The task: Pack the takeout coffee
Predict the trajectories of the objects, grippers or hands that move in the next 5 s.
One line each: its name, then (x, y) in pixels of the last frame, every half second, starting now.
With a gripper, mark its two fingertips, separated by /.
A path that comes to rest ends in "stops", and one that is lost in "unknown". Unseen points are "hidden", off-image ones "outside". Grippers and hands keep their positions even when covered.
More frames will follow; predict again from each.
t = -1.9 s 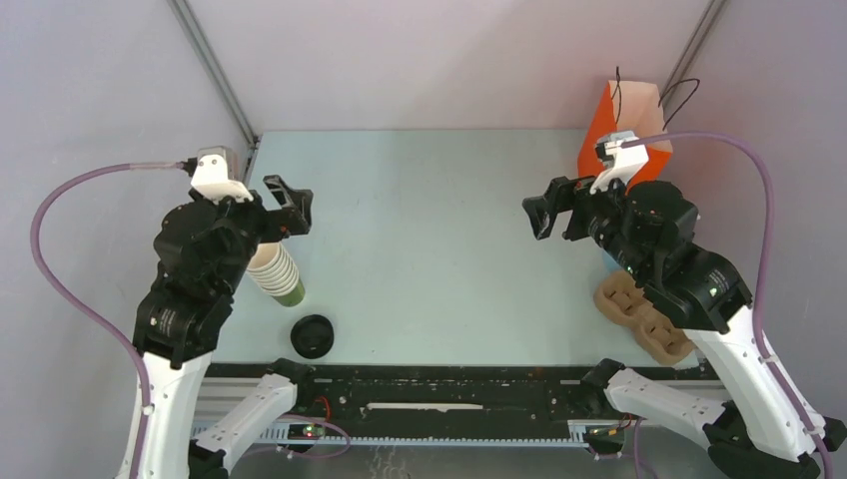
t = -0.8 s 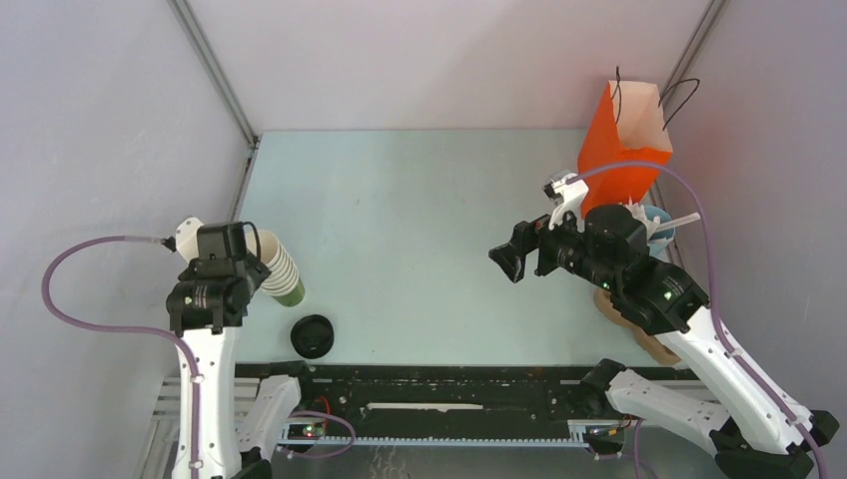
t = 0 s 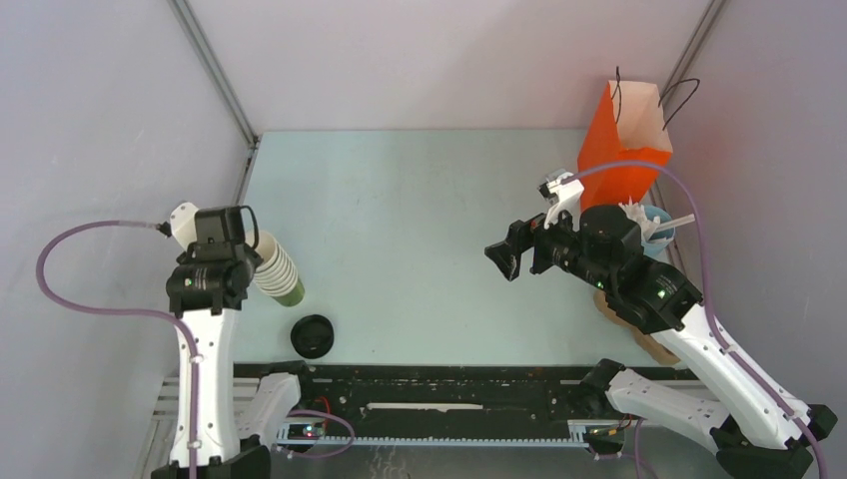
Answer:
green paper cup: (266, 257) (266, 257) (266, 257) (266, 257) (266, 247) (266, 223) (328, 213) (442, 253) (442, 260) stops
robot's left gripper: (225, 277)/(241, 260) (230, 264)/(241, 254) (236, 267)/(242, 260) (238, 263)/(239, 261) (236, 262)/(236, 262) (228, 247)/(228, 247) (322, 202)/(322, 202) (425, 238)/(425, 238) (429, 248)/(429, 248) (390, 246)/(419, 247) (251, 252)/(292, 239)
robot's right gripper: (487, 249)/(520, 230) (487, 249)/(520, 230) (486, 249)/(519, 230) (486, 248)/(519, 229) (485, 248)/(519, 229) (485, 248)/(518, 229) (487, 246)/(521, 228) (491, 252)/(526, 238) (476, 264)/(510, 250) (453, 276)/(483, 261) (343, 306)/(366, 296)

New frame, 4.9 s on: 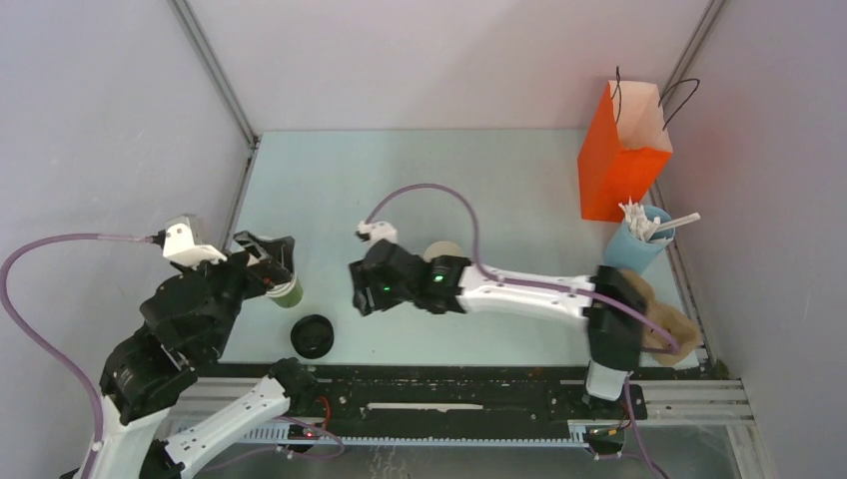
black plastic lid: (312, 336) (312, 336) (312, 336) (318, 331) (334, 319) (367, 293) (394, 282) (421, 271) (427, 252) (434, 239) (441, 228)
robot's left gripper: (253, 248)/(293, 236) (252, 263)/(294, 252) (254, 265)/(296, 255) (254, 265)/(296, 256) (255, 265)/(297, 256) (309, 261)/(349, 258) (380, 265)/(403, 266) (399, 264)/(410, 264) (411, 257)/(411, 257) (438, 221)/(438, 221) (439, 222)/(439, 222)
robot's right gripper: (356, 302)/(378, 292) (330, 330)/(344, 325) (327, 326)/(331, 325) (334, 322)/(334, 322) (328, 313)/(328, 313) (404, 269)/(404, 269) (438, 255)/(438, 255) (440, 255)/(440, 255) (444, 257)/(467, 244) (462, 241)/(468, 233) (461, 229)/(451, 231)

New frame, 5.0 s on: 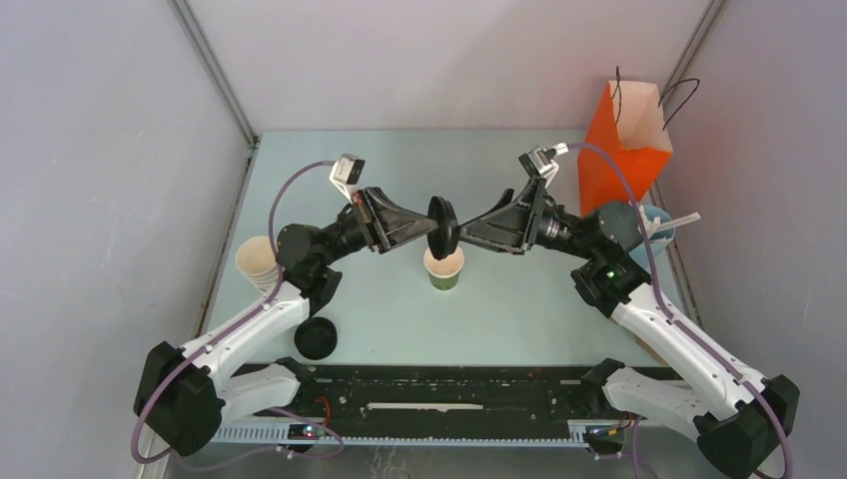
black plastic lid: (442, 228) (438, 226) (435, 227) (433, 230) (435, 230) (438, 238) (441, 248) (444, 256) stops
robot's left gripper: (439, 222)/(439, 222) (436, 222)/(436, 222) (434, 221)/(434, 221) (434, 223)/(434, 223) (436, 225)/(436, 225) (438, 228)/(435, 229) (384, 235)/(400, 230) (362, 263)/(393, 257) (346, 260)/(380, 256) stops
robot's right gripper: (461, 228)/(450, 231) (451, 229)/(436, 234) (448, 230)/(432, 234) (436, 233)/(425, 240) (436, 233)/(427, 239) (435, 235)/(430, 241) (447, 247)/(466, 243) (441, 265)/(470, 249) (432, 264)/(460, 246) stops

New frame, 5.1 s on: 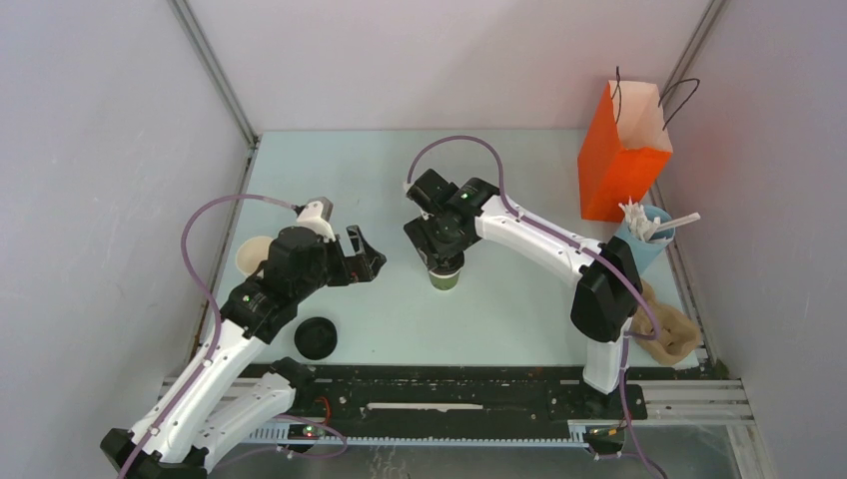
robot's left gripper: (349, 261)/(383, 257) (352, 262)/(385, 259) (352, 262)/(385, 259) (369, 260)/(400, 256) (412, 259)/(437, 249) (416, 256)/(440, 246) (419, 261)/(440, 251) (424, 258)/(441, 250) (422, 261)/(439, 254) (418, 262)/(439, 254) (411, 254)/(433, 244)
robot's right gripper: (434, 265)/(463, 247) (433, 266)/(462, 248) (432, 267)/(464, 248) (437, 255)/(469, 242) (454, 239)/(471, 243) (452, 240)/(466, 245) (450, 247)/(461, 250) (448, 249)/(460, 251) (450, 246)/(464, 248) (452, 243)/(468, 247) (448, 234)/(463, 237)

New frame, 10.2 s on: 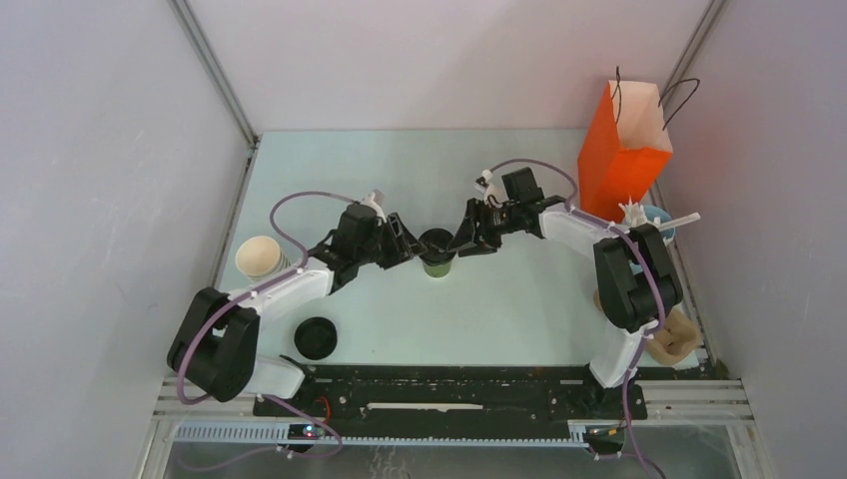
robot's left gripper: (413, 255)/(426, 249) (415, 254)/(428, 248) (415, 254)/(428, 249) (415, 253)/(428, 248) (416, 253)/(428, 248) (415, 254)/(428, 248) (415, 254)/(428, 248) (415, 254)/(428, 249) (406, 260)/(426, 251) (405, 242)/(427, 230) (411, 247)/(427, 237)
robot's right gripper: (448, 249)/(459, 253) (448, 243)/(460, 251) (450, 234)/(457, 242) (450, 235)/(460, 247) (452, 245)/(459, 253) (452, 240)/(460, 249) (447, 228)/(458, 239) (438, 227)/(447, 236) (447, 222)/(461, 234) (447, 240)/(460, 251) (448, 247)/(458, 256)

